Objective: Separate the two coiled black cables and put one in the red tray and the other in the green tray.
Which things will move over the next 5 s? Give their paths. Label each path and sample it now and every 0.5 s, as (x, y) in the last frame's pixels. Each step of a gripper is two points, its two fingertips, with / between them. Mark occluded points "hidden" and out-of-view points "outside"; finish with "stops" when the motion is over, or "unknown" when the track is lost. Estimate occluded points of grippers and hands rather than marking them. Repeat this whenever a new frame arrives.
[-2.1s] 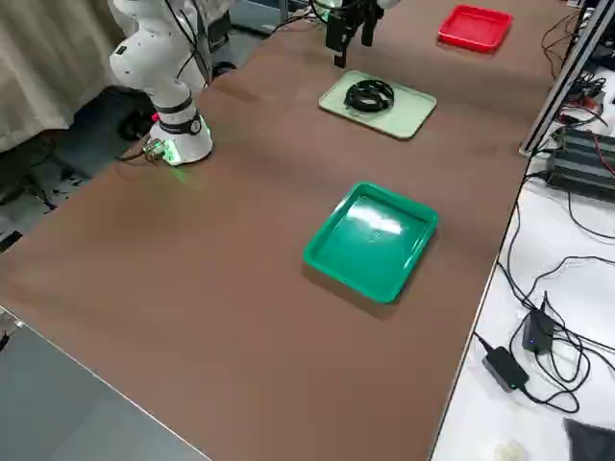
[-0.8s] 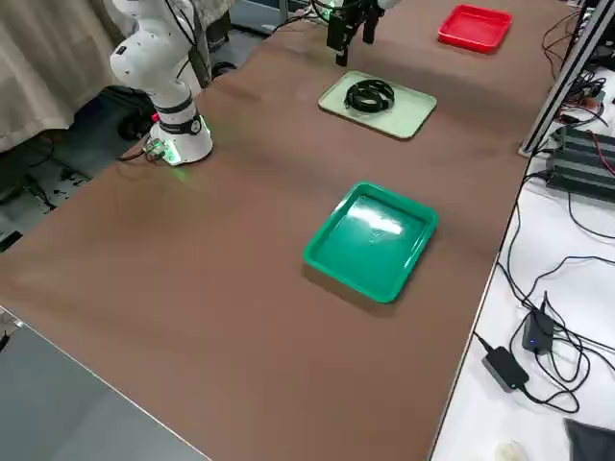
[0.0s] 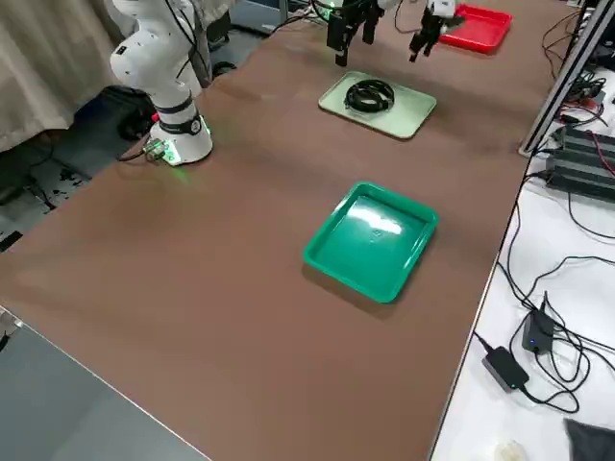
left gripper: (341, 65)/(368, 42) (341, 65)/(368, 43) (343, 68)/(370, 45) (347, 72)/(374, 47) (351, 79)/(376, 54) (353, 91)/(378, 68) (356, 104)/(380, 82) (359, 110)/(381, 90) (362, 107)/(381, 89) (365, 104)/(376, 94) (367, 101)/(373, 96)
right gripper: (412, 61)/(427, 55) (390, 79)/(405, 74) (382, 86)/(394, 83) (384, 88)/(392, 85) (388, 81)/(393, 80) (395, 64)/(400, 63) (402, 47)/(407, 46) (404, 35)/(409, 34) (400, 32)/(404, 31) stops

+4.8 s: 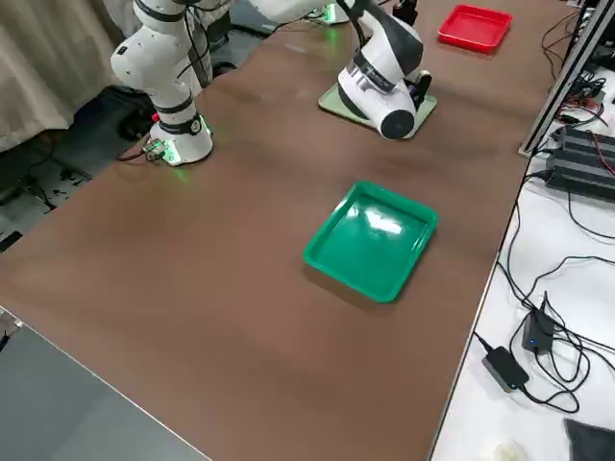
coiled black cable: hidden hidden hidden hidden (410, 46) (434, 37) (454, 25) (473, 13) (484, 10) (479, 22) (478, 27)
left gripper: (367, 102)/(373, 97) (368, 100)/(374, 95) (369, 99)/(374, 94) (369, 96)/(375, 91) (365, 109)/(371, 105) (359, 147)/(365, 142) (359, 180)/(366, 175) (359, 213)/(367, 208) (361, 221)/(373, 208) (365, 189)/(388, 160) (363, 148)/(391, 115)
right gripper: (398, 33)/(403, 32) (399, 32)/(403, 31) (399, 32)/(404, 31) (403, 31)/(407, 30) (416, 26)/(421, 25) (431, 21)/(436, 20) outside outside outside outside outside

